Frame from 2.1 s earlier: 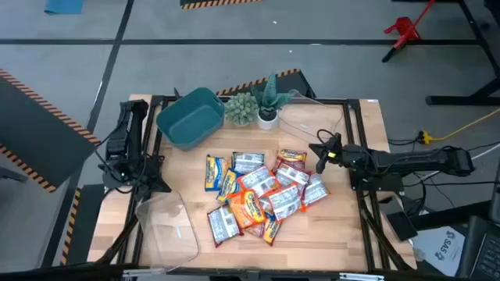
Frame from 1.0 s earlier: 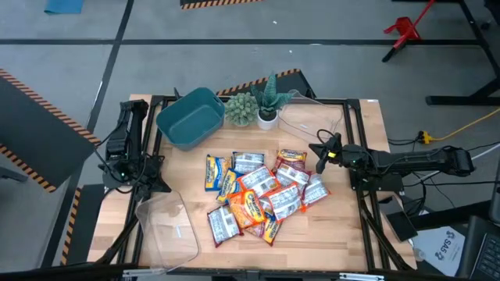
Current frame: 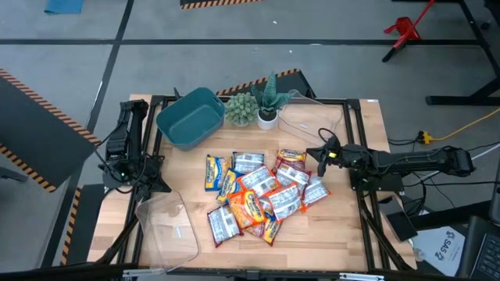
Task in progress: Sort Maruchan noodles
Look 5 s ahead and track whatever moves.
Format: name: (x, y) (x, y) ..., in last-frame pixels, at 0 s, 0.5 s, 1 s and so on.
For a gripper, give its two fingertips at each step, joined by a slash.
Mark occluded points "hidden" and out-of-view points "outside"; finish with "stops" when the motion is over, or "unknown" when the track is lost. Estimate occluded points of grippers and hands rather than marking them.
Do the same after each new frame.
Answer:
robot's left gripper: (171, 192)/(171, 192) (171, 192)/(171, 192) (169, 196)/(169, 196) (169, 196)/(169, 196) (177, 161)/(177, 161) (179, 149)/(179, 149) (177, 150)/(176, 154) (207, 165)/(205, 171) (238, 174)/(238, 181) (245, 171)/(244, 177) (244, 172)/(243, 179)
robot's right gripper: (306, 150)/(306, 150) (303, 153)/(303, 153) (303, 157)/(303, 157) (303, 160)/(303, 160) (304, 165)/(302, 158) (306, 167)/(304, 155) (305, 168)/(304, 156) (307, 169)/(307, 158) (297, 181)/(297, 168) (287, 195)/(282, 181) (285, 203)/(279, 190)

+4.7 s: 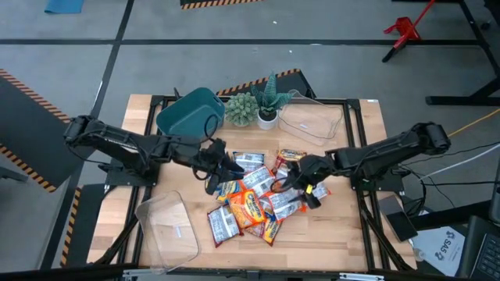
robot's left gripper: (244, 172)/(244, 179) (244, 173)/(243, 180) (244, 172)/(244, 178) (267, 177)/(267, 183) (284, 176)/(285, 182) (281, 177)/(283, 185) (280, 181)/(283, 190) (278, 184)/(281, 193) (273, 182)/(276, 191) stops
robot's right gripper: (288, 203)/(282, 191) (284, 201)/(278, 189) (287, 200)/(281, 187) (308, 215)/(309, 200) (317, 224)/(320, 211) (316, 226)/(320, 213) (310, 224)/(312, 210) (307, 222)/(309, 208) (304, 222)/(303, 208) (292, 219)/(290, 207) (290, 213)/(288, 203)

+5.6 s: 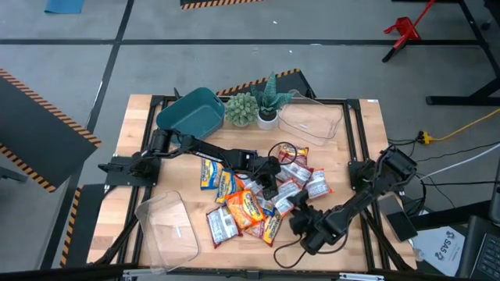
orange noodle packet with white label: (286, 197) (286, 196) (286, 196) (284, 197) (278, 196) (242, 227) (208, 249) (183, 259) (177, 256) stops
robot's left gripper: (272, 181)/(276, 190) (272, 182)/(276, 190) (272, 183)/(276, 191) (272, 184)/(276, 192) (274, 177)/(277, 186) (237, 165)/(236, 178) (212, 169)/(210, 185) (212, 168)/(210, 184) (212, 167)/(211, 182) (212, 166)/(211, 181) (214, 176)/(217, 188)
robot's right gripper: (289, 208)/(287, 197) (287, 202)/(286, 193) (287, 201)/(285, 191) (285, 198)/(285, 195) (279, 199)/(279, 195) (241, 232)/(241, 227) (208, 248)/(207, 241) (184, 263)/(182, 257) (182, 256)/(179, 250) (183, 257)/(177, 243) (198, 255)/(190, 242)

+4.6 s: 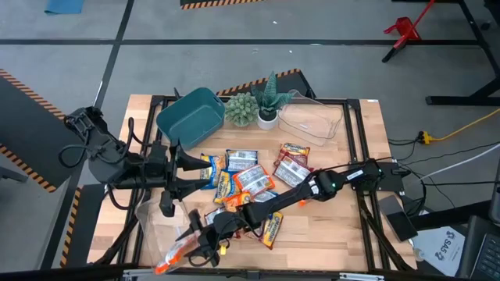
robot's left gripper: (212, 165)/(211, 181) (214, 182)/(217, 193) (199, 211)/(203, 218) (192, 238)/(198, 244) (186, 242)/(192, 248) (182, 248)/(188, 254) (177, 237)/(184, 243) (177, 233)/(184, 239) (186, 240)/(192, 246) (189, 240)/(195, 246) (179, 237)/(186, 243)
robot's right gripper: (183, 256)/(176, 241) (207, 254)/(199, 241) (271, 234)/(263, 222) (275, 230)/(269, 218) (274, 230)/(268, 217) (274, 230)/(268, 217) (273, 230)/(267, 217) (272, 230)/(267, 217) (261, 228)/(258, 214) (272, 187)/(275, 172) (292, 180)/(298, 166)

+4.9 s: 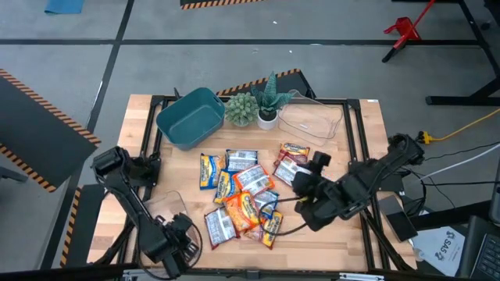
robot's left gripper: (177, 234)/(184, 240) (183, 247)/(189, 254) (191, 253)/(197, 260) (218, 225)/(225, 232) (236, 209)/(241, 216) (228, 208)/(234, 214) (229, 207)/(235, 213) (230, 206)/(235, 212) (232, 205)/(237, 210) (235, 206)/(241, 212) (234, 201)/(240, 208)
robot's right gripper: (291, 179)/(297, 165) (276, 203)/(281, 189) (259, 197)/(263, 187) (255, 199)/(259, 189) (255, 206)/(258, 196) (254, 208)/(257, 198) (248, 210)/(252, 196) (245, 212)/(250, 198) (240, 214)/(246, 199) (243, 210)/(246, 204) (241, 210)/(242, 207)

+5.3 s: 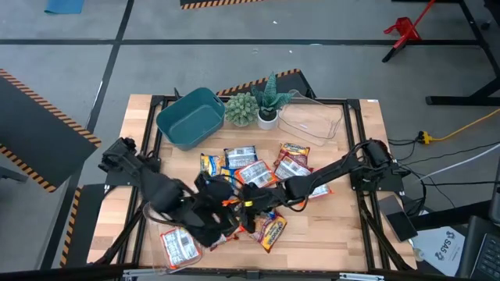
orange Maruchan noodle packet: (229, 216) (200, 221) (178, 225) (178, 224) (177, 223) (177, 222) (178, 221) stops
robot's left gripper: (234, 192)/(240, 201) (218, 179)/(223, 191) (213, 182)/(219, 194) (213, 181)/(219, 194) (212, 179)/(218, 191) (212, 179)/(218, 191) (213, 180)/(218, 192) (213, 184)/(218, 197) (203, 196)/(208, 207) (201, 193)/(206, 205) (209, 190)/(215, 201)
robot's right gripper: (230, 214)/(231, 211) (200, 219)/(201, 216) (180, 226)/(181, 222) (174, 214)/(175, 210) (176, 217)/(176, 213) (176, 219)/(177, 213) (174, 217)/(174, 209) (172, 209)/(172, 201) (209, 198)/(207, 190) (261, 166)/(260, 159) (308, 169)/(310, 163)

